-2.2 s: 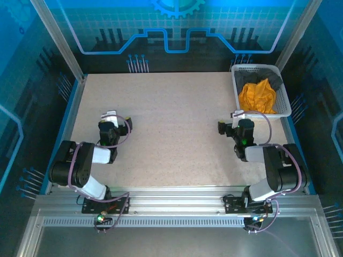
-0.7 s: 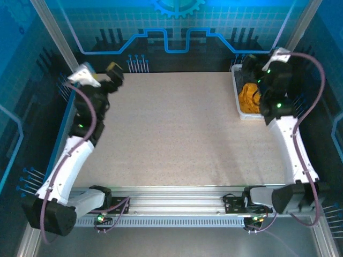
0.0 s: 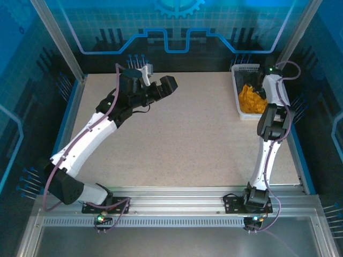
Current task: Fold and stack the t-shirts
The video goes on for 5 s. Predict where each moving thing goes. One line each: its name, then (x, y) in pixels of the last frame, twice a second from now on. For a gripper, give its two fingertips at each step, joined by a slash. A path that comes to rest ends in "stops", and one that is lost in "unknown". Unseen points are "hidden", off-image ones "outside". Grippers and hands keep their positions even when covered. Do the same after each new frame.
orange t-shirt: (257, 97) (257, 98) (253, 81) (231, 81) (201, 100) (170, 118) (152, 123) (143, 125) (136, 134) (139, 130) (170, 80)
robot's left gripper: (162, 91)/(176, 83) (159, 90)/(172, 82) (159, 93)/(172, 86) (136, 100)/(151, 90) (129, 112)/(142, 105) (161, 149)/(172, 149) (154, 143)/(155, 143) (112, 130)/(112, 130) (113, 136)/(113, 136) (114, 133)/(114, 133) (109, 77)/(109, 77)
robot's right gripper: (252, 87)/(261, 95) (252, 96)/(253, 97) (252, 72)/(252, 72) (208, 46)/(209, 47) (179, 93)/(191, 95) (204, 119)/(215, 122) (202, 121)/(212, 125) (171, 124)/(181, 127) (163, 129)/(171, 134) (171, 117)/(171, 118) (203, 53)/(204, 53)

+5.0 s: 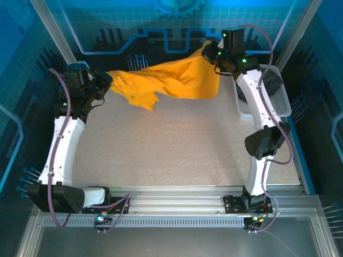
orange t-shirt: (170, 80) (156, 124) (158, 124) (160, 122) (160, 114) (166, 117) (174, 127) (171, 131) (170, 132) (165, 126) (167, 110)
robot's left gripper: (109, 78)/(109, 77) (111, 131)/(117, 123) (106, 151)/(114, 140) (123, 161)/(130, 151) (128, 126)/(129, 126) (109, 104)/(109, 104) (111, 118)/(111, 117) (117, 123)/(117, 123) (118, 124)/(118, 124) (118, 119)/(118, 118) (106, 84)/(106, 84)
robot's right gripper: (203, 53)/(204, 53) (211, 112)/(211, 113) (216, 126)/(217, 126) (217, 128)/(218, 128) (216, 112)/(217, 112) (224, 91)/(224, 91) (221, 92)/(223, 93) (215, 125)/(226, 131) (206, 156)/(216, 158) (207, 134)/(208, 134) (230, 79)/(230, 79)

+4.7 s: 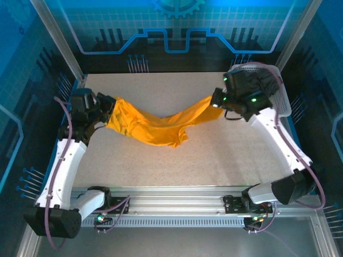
orange t-shirt: (161, 123) (171, 102) (171, 109) (171, 115) (170, 121) (170, 121) (170, 121) (170, 120) (168, 113) (160, 82) (149, 85)
robot's left gripper: (114, 101)/(114, 101) (94, 82)/(94, 82) (85, 56)/(85, 56) (120, 83)/(124, 75) (125, 144)/(130, 137) (129, 177)/(135, 170) (134, 169)/(135, 169) (132, 162)/(132, 162) (122, 130)/(122, 130) (85, 58)/(85, 58) (48, 24)/(48, 23)
robot's right gripper: (215, 99)/(215, 99) (243, 78)/(243, 79) (241, 64)/(242, 65) (214, 74)/(223, 79) (216, 118)/(224, 123) (219, 136)/(228, 142) (229, 137)/(236, 144) (231, 144)/(237, 148) (224, 114)/(225, 114) (237, 55)/(238, 56) (249, 41)/(249, 41)

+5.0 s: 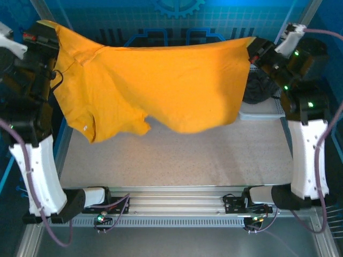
orange t-shirt: (149, 85) (152, 73) (156, 62) (156, 87) (155, 107) (155, 108) (154, 109) (153, 111) (153, 113) (153, 113) (158, 116)
robot's left gripper: (47, 24)/(47, 23) (88, 43)/(88, 42) (65, 18)/(65, 18) (118, 142)/(120, 130) (124, 151)/(127, 143) (132, 157)/(137, 149) (128, 160)/(128, 160) (120, 169)/(121, 169) stops
robot's right gripper: (250, 41)/(250, 42) (216, 32)/(217, 32) (240, 26)/(240, 26) (233, 108)/(240, 116) (222, 125)/(229, 130) (216, 126)/(224, 129) (219, 125)/(226, 128) (219, 129)/(225, 132) (220, 128)/(227, 131) (218, 128)/(225, 131) (223, 131)/(224, 131)

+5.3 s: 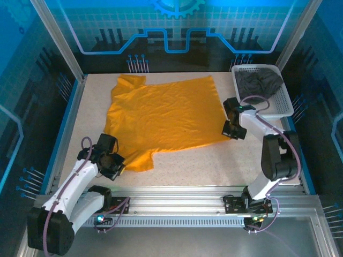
orange t-shirt: (163, 119) (168, 118) (171, 116) (170, 112) stops
robot's left gripper: (122, 170)/(122, 170) (127, 169)/(127, 169) (128, 121)/(128, 121) (124, 113)/(124, 113) (119, 113)/(119, 113) (118, 114)/(118, 114) (116, 114)/(119, 111) (107, 132)/(113, 123) (111, 147)/(114, 140) (112, 137)/(112, 137) (109, 134)/(109, 134)
robot's right gripper: (233, 137)/(233, 137) (233, 150)/(234, 151) (234, 139)/(234, 139) (233, 128)/(233, 128) (232, 123)/(232, 123) (231, 120)/(231, 120) (227, 113)/(229, 115) (227, 116)/(236, 120) (228, 133)/(234, 140) (226, 130)/(231, 136) (230, 130)/(231, 130)

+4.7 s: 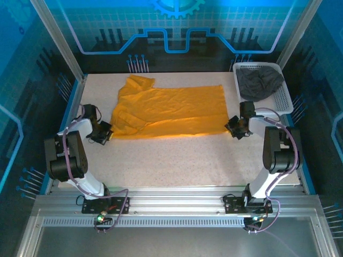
orange t-shirt: (169, 111) (170, 117) (172, 130) (174, 137) stops
robot's left gripper: (111, 136)/(111, 136) (106, 134)/(106, 134) (106, 157)/(106, 156) (107, 169)/(108, 167) (105, 153)/(110, 144) (125, 150)/(128, 143) (134, 166)/(139, 157) (141, 159)/(144, 154) (149, 144)/(149, 143) (153, 141)/(153, 141) (154, 139)/(156, 138)
robot's right gripper: (227, 128)/(229, 131) (233, 131)/(233, 131) (237, 149)/(237, 149) (240, 162)/(240, 162) (230, 139)/(238, 144) (186, 139)/(193, 141) (180, 139)/(187, 140) (180, 138)/(185, 140) (181, 139)/(186, 140) stops

